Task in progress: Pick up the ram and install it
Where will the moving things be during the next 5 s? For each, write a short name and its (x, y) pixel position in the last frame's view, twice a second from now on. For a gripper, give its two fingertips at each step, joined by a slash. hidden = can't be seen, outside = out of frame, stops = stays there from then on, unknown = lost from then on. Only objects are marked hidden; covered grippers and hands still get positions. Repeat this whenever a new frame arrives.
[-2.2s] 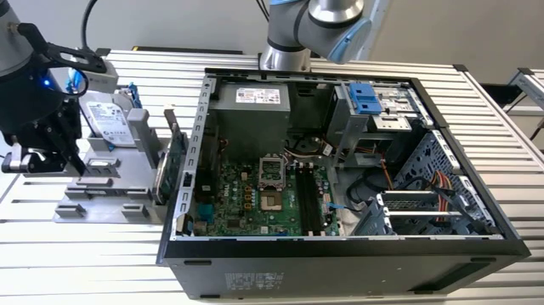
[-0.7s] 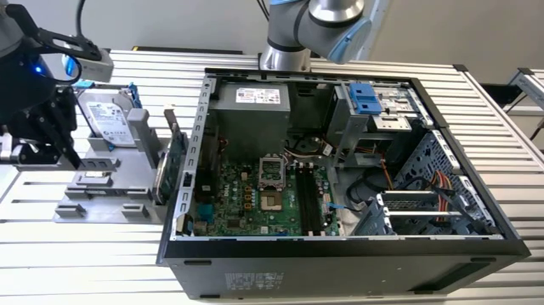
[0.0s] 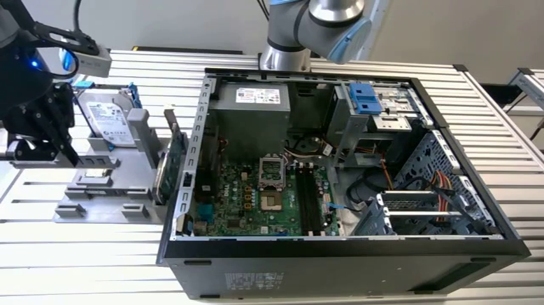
RAM stick: (61, 163) (60, 161) (58, 158) (56, 156) (54, 153) (52, 151) (50, 149) (47, 145) (44, 142) (42, 140) (40, 138)
gripper: (70, 163)/(70, 163) (69, 161)/(69, 161) (67, 159)/(67, 159) (65, 157)/(65, 157) (63, 154)/(63, 154) (61, 151)/(61, 151) (59, 149)/(59, 149) (56, 145)/(56, 145) (54, 143)/(54, 143) (53, 141)/(53, 141) (51, 138)/(51, 138)

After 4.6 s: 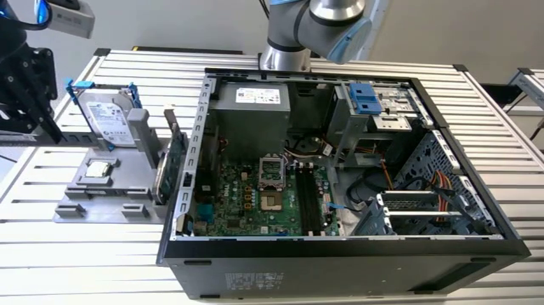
RAM stick: (42, 140) (40, 137) (38, 135) (37, 134) (37, 133) (37, 132) (39, 132) (44, 132) (48, 132) (53, 131) (56, 131)
gripper: (52, 140)/(52, 140) (50, 138)/(50, 138) (49, 136)/(49, 136) (48, 134)/(48, 134) (47, 134)/(47, 134) (47, 133)/(47, 133) (51, 133)/(51, 133) (56, 132)/(56, 132) (59, 132)/(59, 132) (63, 132)/(63, 132) (67, 131)/(67, 131)

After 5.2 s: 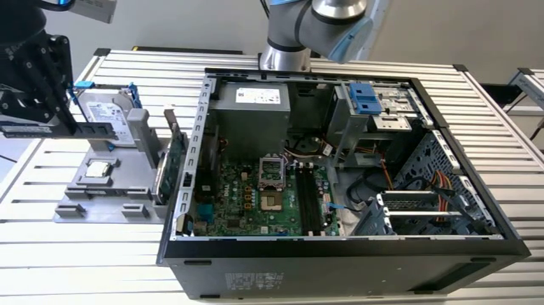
RAM stick: (57, 130) (59, 130) (61, 130) (63, 130) (64, 129) (65, 129) (67, 128) (69, 128) (71, 127) stops
gripper: (68, 131)/(68, 131) (70, 131)/(70, 131) (72, 130)/(72, 130) (74, 130)/(74, 130) (75, 130)/(75, 130) (77, 129)/(77, 129) (79, 129)/(79, 129) (81, 129)/(81, 129) (83, 128)/(83, 128) stops

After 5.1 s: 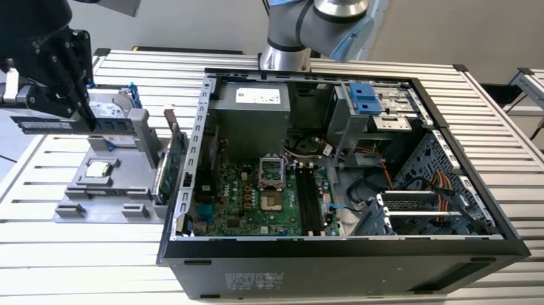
RAM stick: (75, 126) (76, 126) (78, 125) (80, 125) (82, 125) (86, 124) (89, 123) (93, 123) (96, 123) (98, 123) (101, 122)
gripper: (87, 127)/(87, 127) (89, 127)/(89, 127) (91, 126)/(91, 126) (93, 126)/(93, 126) (96, 126)/(96, 126) (99, 125)/(99, 125) (102, 125)/(102, 125) (105, 124)/(105, 124) (108, 124)/(108, 124) (111, 124)/(111, 124) (114, 123)/(114, 123)

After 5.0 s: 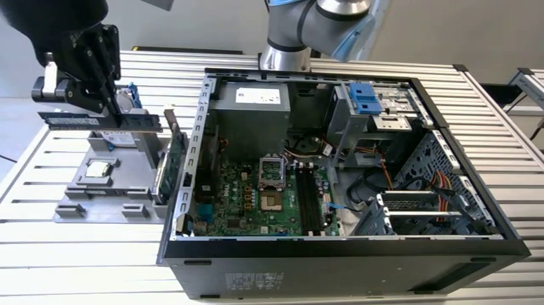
RAM stick: (101, 122) (104, 122) (106, 121) (108, 121) (110, 120) (112, 120) (115, 120) (117, 119) (120, 119) (122, 119) (125, 118)
gripper: (114, 123)/(114, 123) (116, 123)/(116, 123) (119, 123)/(119, 123) (121, 122)/(121, 122) (123, 122)/(123, 122) (125, 121)/(125, 121) (128, 121)/(128, 121) (130, 121)/(130, 121) (133, 120)/(133, 120) (135, 120)/(135, 120) (138, 119)/(138, 119)

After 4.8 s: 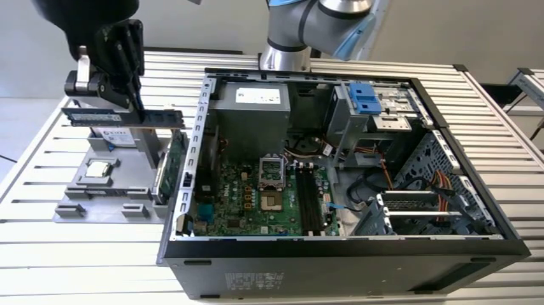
RAM stick: (124, 119) (126, 118) (129, 117) (131, 117) (133, 117) (135, 116) (137, 116) (141, 115) (144, 115) (147, 114) (151, 114)
gripper: (137, 120)/(137, 120) (139, 119)/(139, 119) (141, 119)/(141, 119) (143, 118)/(143, 118) (146, 118)/(146, 118) (148, 117)/(148, 117) (150, 117)/(150, 117) (153, 117)/(153, 117) (156, 116)/(156, 116) (160, 116)/(160, 116) (165, 116)/(165, 116)

